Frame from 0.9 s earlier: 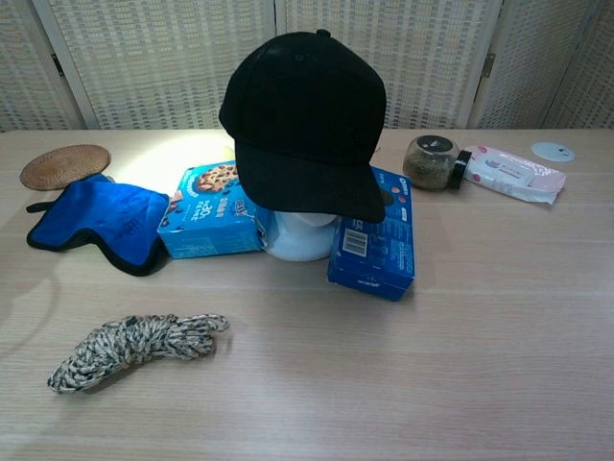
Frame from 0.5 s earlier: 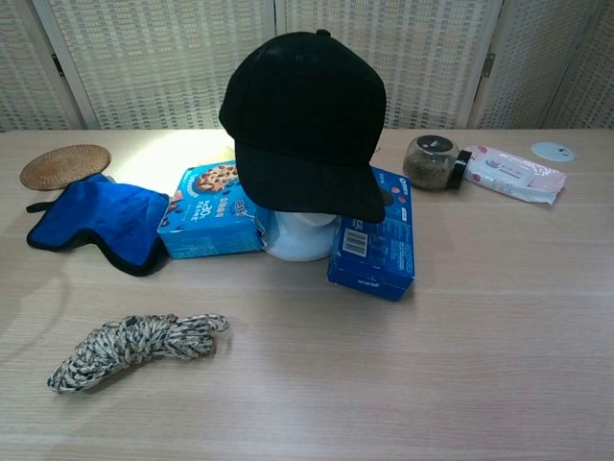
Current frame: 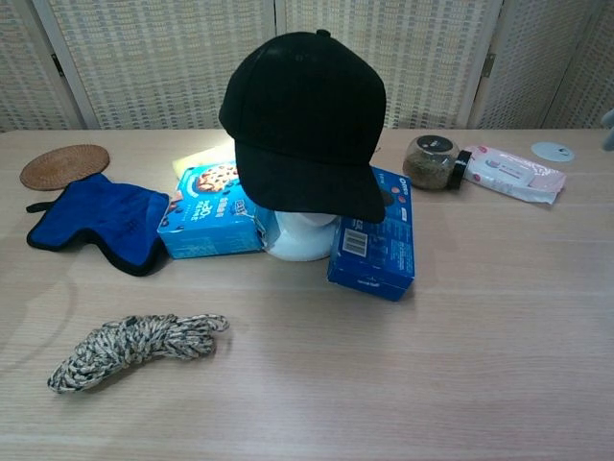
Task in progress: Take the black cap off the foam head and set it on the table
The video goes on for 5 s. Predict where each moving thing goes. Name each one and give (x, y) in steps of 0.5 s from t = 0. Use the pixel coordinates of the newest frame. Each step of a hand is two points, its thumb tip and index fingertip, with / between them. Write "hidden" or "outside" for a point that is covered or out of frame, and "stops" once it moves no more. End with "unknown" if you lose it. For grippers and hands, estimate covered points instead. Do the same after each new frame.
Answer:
black baseball cap: (304, 126) (304, 126) (302, 126) (299, 129) (297, 131) (297, 131) (297, 128) (297, 117) (300, 105) (301, 89) (296, 71)
five-fingered robot hand: (612, 209)/(606, 147) (501, 218)/(478, 155) (411, 228)/(378, 165) (382, 232)/(347, 167) (368, 235)/(319, 152) (347, 244)/(279, 142) (326, 237)/(262, 145) (319, 213)/(276, 146) (320, 184)/(297, 144) (309, 148)/(303, 127) (288, 105)/(288, 86)

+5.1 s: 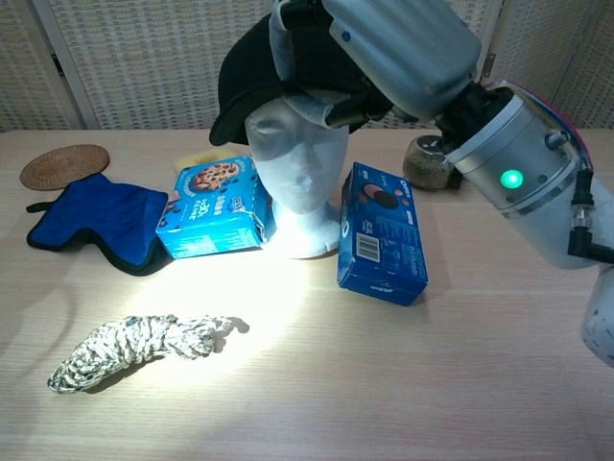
black baseball cap: (295, 68) (291, 58) (292, 12) (352, 7) (428, 29) (449, 83) (437, 114) (426, 133) (430, 145) (445, 159) (461, 189)
five-fingered robot hand: (286, 97)/(285, 78) (279, 37)/(277, 9) outside outside outside (468, 60)/(474, 38) (453, 72)/(456, 53) (458, 122)/(467, 106) (483, 177)/(456, 91) (503, 221)/(453, 117) (537, 259)/(471, 166)

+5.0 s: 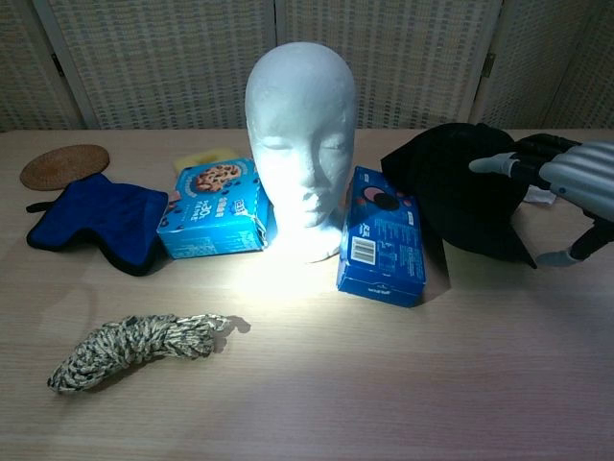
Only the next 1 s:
five-fingered robot hand: (537, 259)/(471, 166) (531, 244)/(465, 146) (612, 134)/(599, 31)

